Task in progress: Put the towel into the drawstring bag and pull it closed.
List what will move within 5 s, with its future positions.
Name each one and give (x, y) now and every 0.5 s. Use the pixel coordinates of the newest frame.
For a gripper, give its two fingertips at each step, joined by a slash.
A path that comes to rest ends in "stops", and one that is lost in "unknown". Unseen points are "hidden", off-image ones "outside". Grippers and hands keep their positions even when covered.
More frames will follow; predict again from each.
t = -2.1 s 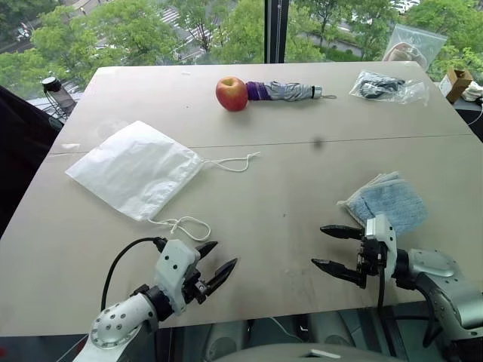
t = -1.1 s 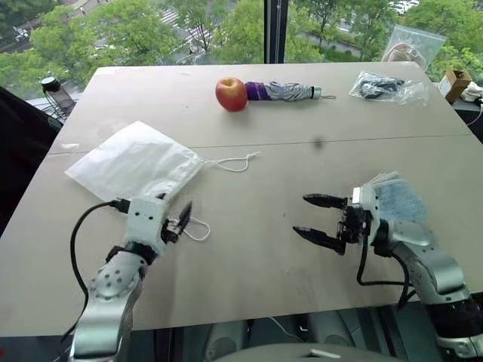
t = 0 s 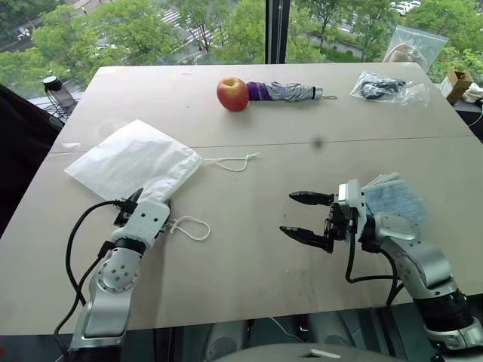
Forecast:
white drawstring bag: (135, 168) (133, 167) (131, 166) (135, 164) (132, 163) (128, 163) (112, 159) (97, 157) (133, 146) (179, 132) (200, 139)
left gripper: (143, 188)/(169, 199) (140, 187)/(167, 196) (135, 185)/(164, 193) (155, 161)/(180, 173) (162, 151)/(183, 164) (165, 149)/(182, 163) (145, 155)/(157, 163) (133, 157)/(139, 159) (162, 143)/(165, 145) (197, 126)/(200, 129) (221, 133)/(223, 136)
right gripper: (288, 195)/(279, 228) (289, 195)/(279, 227) (290, 195)/(279, 226) (291, 195)/(279, 225) (291, 194)/(279, 224) (291, 192)/(279, 223) (291, 193)/(279, 223) (290, 192)/(278, 223) (325, 181)/(310, 209) (370, 167)/(351, 191) (412, 206)/(390, 222)

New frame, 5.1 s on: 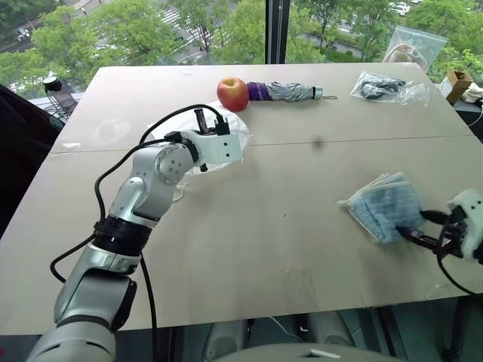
white drawstring bag: (202, 141) (204, 145) (217, 150) (232, 153) (245, 140) (263, 102) (282, 64) (277, 75) (256, 109) (252, 134) (258, 136)
blue folded towel: (384, 207) (368, 202) (334, 198) (292, 194) (267, 189) (274, 158) (281, 127) (282, 118) (276, 122) (264, 134) (265, 138)
left gripper: (223, 135)/(226, 138) (224, 135)/(226, 138) (235, 136)/(237, 139) (249, 137)/(251, 140) (263, 138)/(264, 141) (271, 139)/(273, 142) (279, 141)/(281, 144) (288, 132)/(290, 135) (291, 119)/(293, 122) (269, 106)/(270, 109) (272, 113)/(273, 116)
right gripper: (418, 213)/(395, 228) (391, 212)/(382, 220) (354, 206)/(351, 211) (315, 199)/(312, 203) (289, 191)/(286, 196) (288, 167)/(285, 171) (288, 143)/(284, 146) (288, 131)/(285, 135) (288, 129)/(284, 132) (291, 150)/(281, 156) (294, 151)/(286, 156)

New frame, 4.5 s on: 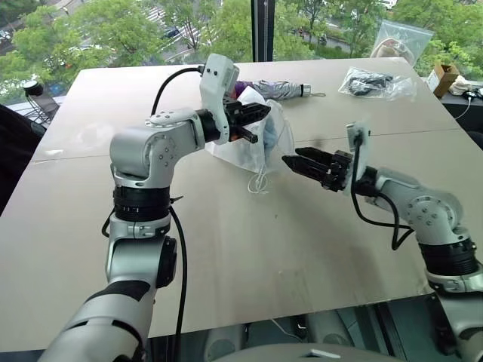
white drawstring bag: (252, 134) (259, 137) (263, 138) (262, 139) (261, 140) (260, 136) (257, 125) stops
blue folded towel: (264, 134) (266, 139) (267, 142) (268, 144) (268, 146) (268, 146) (267, 141) (272, 140) stops
left gripper: (269, 106)/(271, 109) (272, 114)/(273, 117) (275, 119)/(275, 122) (276, 121)/(277, 124) (276, 124)/(277, 127) (276, 135)/(277, 138) (270, 145)/(274, 150) (245, 132)/(261, 147) (253, 176)/(272, 199) (266, 175)/(279, 191) (265, 173)/(270, 178)
right gripper: (295, 150)/(281, 158) (294, 151)/(287, 156) (296, 155)/(287, 160) (296, 160)/(285, 166) (289, 149)/(286, 151) (308, 106)/(305, 107) (351, 58)/(348, 59) (342, 65)/(339, 66) (338, 65)/(335, 66) (338, 65)/(335, 66) (336, 69)/(333, 70)

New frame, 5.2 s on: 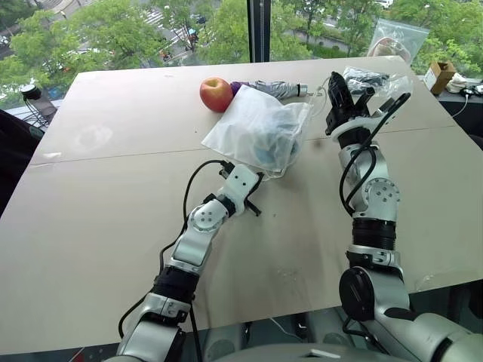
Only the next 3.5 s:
white drawstring bag: (258, 129) (261, 128) (261, 129) (264, 127) (274, 123) (264, 119) (261, 125) (264, 131)
blue folded towel: (273, 138) (276, 138) (278, 136) (282, 135) (281, 132) (266, 123) (262, 129) (263, 136)
left gripper: (261, 173)/(264, 175) (257, 178)/(270, 192) (276, 166)/(288, 183) (281, 165)/(286, 172) (247, 152)/(250, 154) (187, 142)/(190, 143) (154, 149)/(157, 150) (175, 158)/(188, 165)
right gripper: (335, 72)/(332, 72) (335, 72)/(332, 72) (333, 72)/(330, 73) (334, 70)/(331, 70) (362, 71)/(359, 72) (386, 86)/(382, 86) (405, 106)/(402, 107) (359, 156)/(351, 165)

